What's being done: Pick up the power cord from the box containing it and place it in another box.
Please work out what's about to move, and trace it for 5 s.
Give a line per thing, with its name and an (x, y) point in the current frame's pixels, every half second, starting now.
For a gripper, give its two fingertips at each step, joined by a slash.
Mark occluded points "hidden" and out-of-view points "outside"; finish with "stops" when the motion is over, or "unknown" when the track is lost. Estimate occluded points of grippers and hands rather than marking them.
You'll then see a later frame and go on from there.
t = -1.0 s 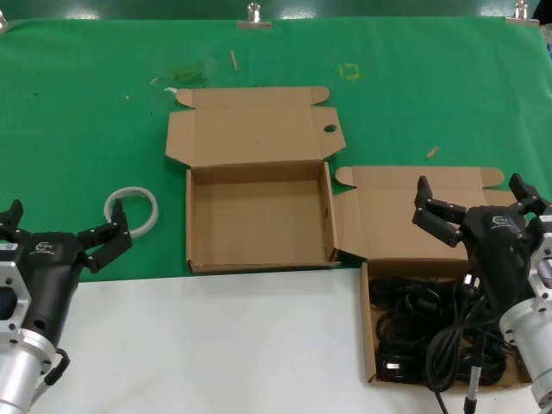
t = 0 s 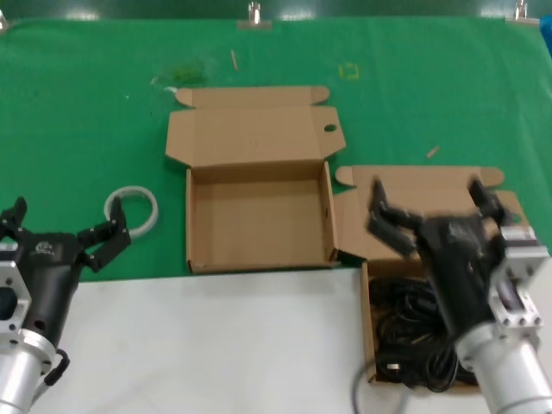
bundled black power cord: (455, 330) (455, 330) (455, 330) (455, 330) (459, 331) (461, 315) (408, 243) (317, 138) (344, 181) (347, 185) (316, 190)
robot's left gripper: (27, 191)/(122, 195) (40, 186)/(113, 189) (61, 182)/(97, 183) (74, 180)/(86, 181) stops
robot's right gripper: (380, 183)/(473, 182) (461, 293)/(547, 318) (458, 289)/(531, 321) (436, 280)/(499, 306) (453, 285)/(489, 298) (469, 287)/(490, 294) (448, 199)/(469, 205) (317, 94)/(337, 98) (337, 147)/(353, 151) (348, 153)/(362, 157) (300, 150)/(314, 154)

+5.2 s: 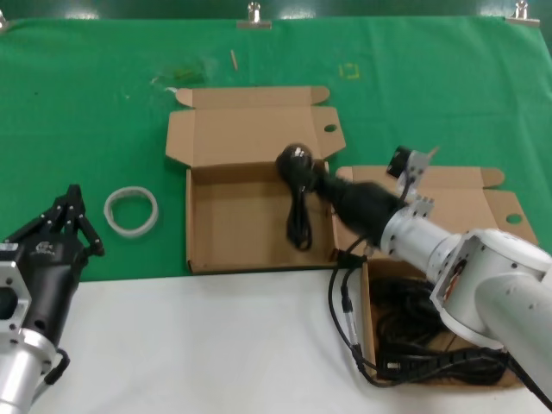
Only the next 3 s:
bundled black power cord: (298, 195) (292, 206) (285, 218) (279, 229) stops
robot's left gripper: (77, 180)/(83, 181) (77, 180)/(83, 181) (77, 180)/(83, 181) (77, 180)/(83, 181) (77, 180)/(83, 181) (75, 180)/(84, 181) (64, 181)/(95, 183)
robot's right gripper: (289, 161)/(303, 164) (272, 185)/(287, 188) (284, 165)/(310, 169) (273, 86)/(320, 76) (276, 78)/(333, 50) (269, 125)/(336, 97) (284, 156)/(353, 134)

